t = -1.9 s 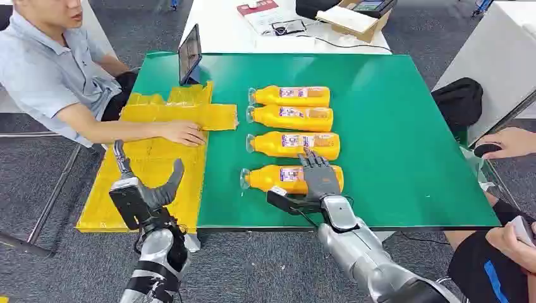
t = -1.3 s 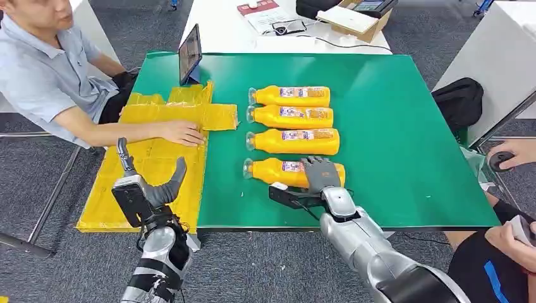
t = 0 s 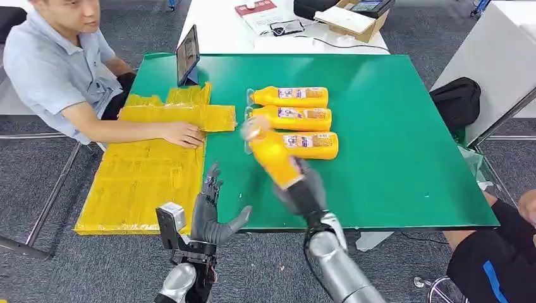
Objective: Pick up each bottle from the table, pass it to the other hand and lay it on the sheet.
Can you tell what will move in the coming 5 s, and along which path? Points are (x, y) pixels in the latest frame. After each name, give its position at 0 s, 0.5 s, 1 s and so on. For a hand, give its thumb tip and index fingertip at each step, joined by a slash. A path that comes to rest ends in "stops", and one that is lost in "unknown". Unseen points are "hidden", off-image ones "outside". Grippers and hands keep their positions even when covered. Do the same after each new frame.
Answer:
orange detergent bottle: (276, 161) (219, 196) (210, 192) (192, 181) (185, 177) (180, 174) (177, 172) (177, 173) (177, 174) (173, 152) (169, 128)
orange detergent bottle: (294, 145) (294, 145) (294, 145) (294, 145) (294, 145) (294, 145) (294, 145) (294, 145) (301, 176) stops
left robot hand: (250, 208)/(215, 164) (248, 205)/(216, 165) (242, 200)/(218, 168) (214, 184)/(197, 162) (201, 183)/(190, 157) (193, 186)/(188, 153) (188, 188)/(185, 146) (213, 172)/(194, 132) (167, 131)/(115, 99) (171, 138)/(117, 104) (179, 149)/(125, 112)
right robot hand: (275, 187)/(295, 158) (234, 221)/(235, 181) (229, 225)/(227, 178) (229, 230)/(238, 175) (248, 224)/(260, 165) (274, 213)/(287, 153) (297, 204)/(310, 142) (298, 204)/(312, 145) (273, 207)/(283, 153) (284, 201)/(295, 154) (298, 196)/(310, 156)
human hand on the left: (198, 128)/(204, 140) (198, 128)/(204, 141) (198, 128)/(205, 141) (198, 127)/(204, 140) (198, 127)/(204, 140) (198, 127)/(204, 139) (198, 126)/(204, 139) (249, 128)/(254, 140) (262, 169)/(265, 180) (233, 147)/(239, 157) (202, 121)/(211, 128)
human hand on the right: (526, 219)/(518, 206) (530, 227)/(522, 213) (531, 223)/(523, 209) outside outside outside outside (528, 230)/(519, 218) (514, 162)/(499, 150) (504, 160)/(491, 147) (495, 163)/(484, 150)
human hand with red bracelet on the right: outside (534, 239)/(528, 242) (532, 245)/(522, 248) (519, 252)/(493, 256) (501, 243)/(471, 247) (482, 230)/(451, 232) (477, 216)/(443, 217) outside outside outside outside

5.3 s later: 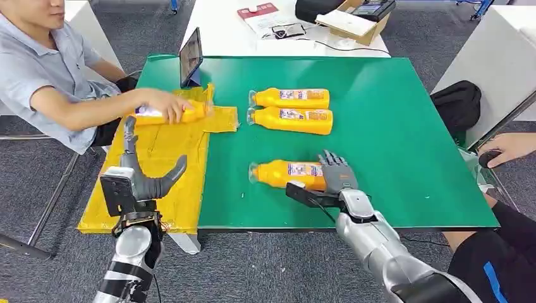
orange detergent bottle: (166, 112) (168, 105) (170, 98) (171, 94) stops
orange detergent bottle: (301, 175) (291, 172) (281, 168) (279, 146) (238, 174) (208, 198) (205, 196) (198, 172) (192, 156) (188, 161) (193, 167)
left robot hand: (184, 157)/(131, 117) (194, 159)/(146, 119) (203, 162)/(161, 121) (232, 206)/(210, 160) (243, 217)/(220, 160) (241, 212)/(222, 157) (235, 204)/(216, 172) (207, 181)/(198, 152) (187, 168)/(188, 137) (190, 175)/(195, 142) (207, 172)/(204, 131)
right robot hand: (307, 192)/(320, 157) (301, 194)/(312, 162) (296, 197)/(305, 167) (277, 182)/(301, 152) (253, 208)/(267, 166) (237, 229)/(238, 179) (233, 235)/(231, 179) (233, 242)/(248, 174) (239, 236)/(252, 166) (242, 234)/(245, 169) (244, 237)/(245, 172)
human hand on the left: (181, 104)/(192, 109) (188, 110)/(194, 116) (195, 116)/(197, 123) (198, 114)/(198, 121) (197, 114)/(197, 121) (197, 114)/(197, 121) (197, 114)/(197, 121) (199, 113)/(199, 121) (200, 113)/(200, 121) (200, 113)/(200, 121) (214, 110)/(216, 116)
human hand on the right: (488, 165)/(479, 151) (507, 165)/(500, 154) (526, 166)/(521, 156) (531, 190)/(526, 180) (532, 216)/(527, 204) (528, 222)/(522, 208) (532, 218)/(525, 205) outside outside (534, 200)/(531, 191) (534, 193)/(530, 182)
human hand with red bracelet on the right: outside outside outside outside outside outside outside (497, 247)/(476, 247) (459, 220)/(434, 216) (474, 213)/(443, 212) (508, 206)/(470, 207)

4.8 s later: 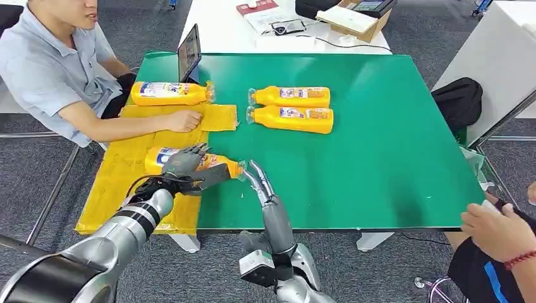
orange detergent bottle: (193, 165) (192, 171) (191, 172) (192, 170) (190, 168) (176, 147) (161, 115) stops
orange detergent bottle: (291, 119) (291, 119) (294, 132) (300, 163) (302, 176) (303, 174) (303, 170) (301, 170) (296, 169) (287, 162) (276, 143)
left robot hand: (199, 182)/(205, 145) (218, 156)/(202, 111) (207, 138)/(170, 96) (181, 141)/(133, 106) (168, 140)/(114, 111) (173, 139)/(119, 106) (183, 138)/(134, 102) (189, 138)/(143, 101) (190, 139)/(145, 100) (196, 148)/(155, 109) (212, 172)/(176, 133)
right robot hand: (243, 235)/(245, 171) (245, 239)/(246, 174) (257, 238)/(260, 175) (288, 221)/(294, 168) (298, 207)/(307, 161) (297, 193)/(307, 153) (305, 183)/(316, 148) (311, 182)/(319, 153) (310, 183)/(315, 157) (297, 183)/(308, 155) (274, 176)/(298, 150)
human hand on the left: (200, 113)/(200, 121) (235, 105)/(241, 110) (260, 119)/(262, 132) (264, 149)/(267, 162) (244, 158)/(248, 172) (197, 139)/(205, 151) (184, 120)/(190, 129) (194, 134)/(195, 142) stops
human hand on the right: (533, 201)/(529, 191) (534, 181)/(530, 170) (519, 162)/(515, 150) (498, 162)/(488, 149) (475, 160)/(464, 148) (469, 158)/(460, 145) (475, 155)/(467, 141) (477, 159)/(468, 147) (491, 153)/(477, 144) (516, 153)/(500, 145) (528, 180)/(519, 170)

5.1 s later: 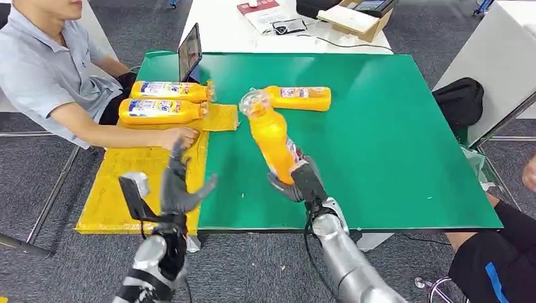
orange detergent bottle: (274, 140) (241, 165) (219, 183) (204, 183) (200, 179) (185, 172) (175, 163) (164, 154) (157, 150) (164, 170) (180, 173)
left robot hand: (215, 177)/(180, 138) (233, 203)/(206, 154) (235, 200)/(208, 155) (234, 194)/(207, 157) (226, 190)/(206, 161) (208, 176)/(193, 154) (192, 171)/(180, 145) (175, 166)/(167, 137) (163, 166)/(159, 133) (167, 182)/(172, 151) (200, 190)/(198, 145)
right robot hand: (270, 175)/(296, 149) (246, 199)/(268, 167) (234, 216)/(245, 177) (226, 216)/(233, 177) (223, 214)/(226, 174) (209, 223)/(218, 168) (231, 216)/(241, 163) (254, 209)/(264, 157) (272, 203)/(284, 152) (276, 198)/(286, 148) (278, 195)/(287, 145)
human hand on the right: (530, 186)/(523, 175) (531, 216)/(523, 201) (532, 217)/(525, 203) (531, 219)/(524, 205) (532, 223)/(526, 209) (528, 290)/(518, 279) (530, 249)/(523, 239) (533, 208)/(528, 199) (535, 176)/(533, 167) outside (535, 171)/(533, 161)
human hand with red bracelet on the right: outside outside outside outside outside outside outside outside (454, 209)/(428, 209) (477, 198)/(446, 201) (523, 182)/(484, 186)

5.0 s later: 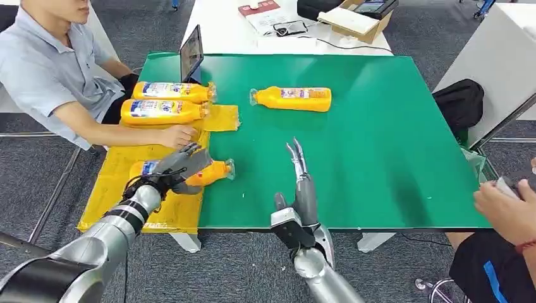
orange detergent bottle: (180, 173) (182, 174) (182, 174) (182, 173) (181, 174) (180, 174) (160, 141) (158, 136) stops
orange detergent bottle: (291, 98) (291, 98) (297, 121) (301, 155) (301, 168) (299, 167) (299, 168) (288, 173) (277, 164) (268, 149) (220, 171)
left robot hand: (200, 190)/(198, 145) (212, 161)/(191, 120) (207, 159)/(167, 119) (201, 171)/(155, 127) (203, 171)/(157, 125) (207, 169)/(165, 121) (208, 167)/(168, 119) (208, 172)/(173, 127) (212, 195)/(183, 150) (225, 227)/(203, 174) (235, 214)/(210, 166)
right robot hand: (278, 195)/(287, 145) (268, 199)/(280, 149) (277, 202)/(286, 155) (296, 195)/(302, 153) (308, 186)/(315, 148) (318, 179)/(327, 145) (319, 181)/(324, 154) (311, 191)/(315, 160) (298, 195)/(306, 159) (282, 186)/(296, 149) (243, 209)/(252, 165)
human hand on the left: (195, 129)/(195, 136) (225, 100)/(230, 112) (257, 115)/(260, 129) (260, 147)/(262, 163) (241, 154)/(246, 175) (214, 157)/(223, 181) (190, 131)/(195, 149) (175, 144)/(179, 158) (164, 158)/(166, 168) (169, 157)/(171, 166) (161, 156)/(163, 166)
human hand on the right: (535, 171)/(533, 161) (527, 161)/(524, 150) (514, 151)/(501, 139) (500, 152)/(482, 141) (484, 157)/(468, 147) (466, 161)/(455, 150) (481, 164)/(464, 155) (506, 154)/(490, 146) (515, 164)/(507, 152) (521, 202)/(512, 186) (525, 242)/(514, 224)

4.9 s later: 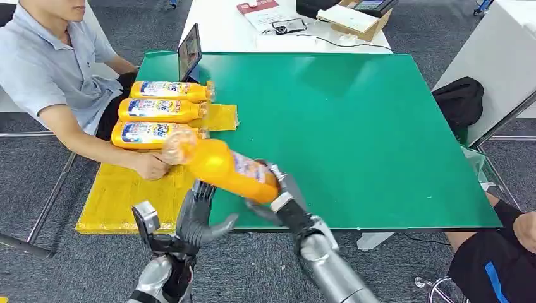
orange detergent bottle: (224, 167) (200, 183) (211, 189) (222, 194) (224, 197) (206, 181) (169, 147) (162, 170) (168, 173) stops
left robot hand: (235, 216)/(210, 168) (232, 206)/(211, 156) (234, 210)/(209, 164) (235, 214)/(207, 173) (235, 216)/(206, 177) (215, 198)/(196, 160) (171, 161)/(176, 126) (171, 182)/(179, 151) (191, 193)/(194, 146) (203, 167)/(187, 120) (191, 161)/(152, 125)
right robot hand: (248, 203)/(257, 161) (223, 229)/(231, 180) (224, 239)/(236, 188) (226, 248)/(241, 195) (235, 247)/(248, 188) (239, 239)/(250, 183) (240, 230)/(251, 183) (255, 222)/(252, 185) (259, 220)/(253, 186) (261, 218)/(256, 185) (275, 213)/(303, 170)
human hand on the left: (167, 157)/(168, 167) (138, 154)/(142, 164) (126, 147)/(130, 157) (113, 141)/(118, 150) (108, 138)/(113, 147) (108, 138)/(113, 147) (108, 138)/(113, 147) (108, 138)/(113, 147) (109, 138)/(114, 147) (108, 138)/(113, 147) (113, 89)/(120, 98)
human hand on the right: (523, 241)/(515, 225) (530, 248)/(509, 222) (529, 233)/(512, 211) (528, 218)/(514, 199) (526, 209)/(514, 191) (524, 205)/(513, 187) (524, 201)/(516, 183) (523, 198)/(515, 181) (522, 202)/(512, 182) (525, 192)/(518, 177) (530, 255)/(521, 241)
human hand with red bracelet on the right: outside outside outside outside outside outside (485, 254)/(455, 249) (482, 244)/(450, 244) (530, 232)/(491, 228) (534, 239)/(519, 241) outside

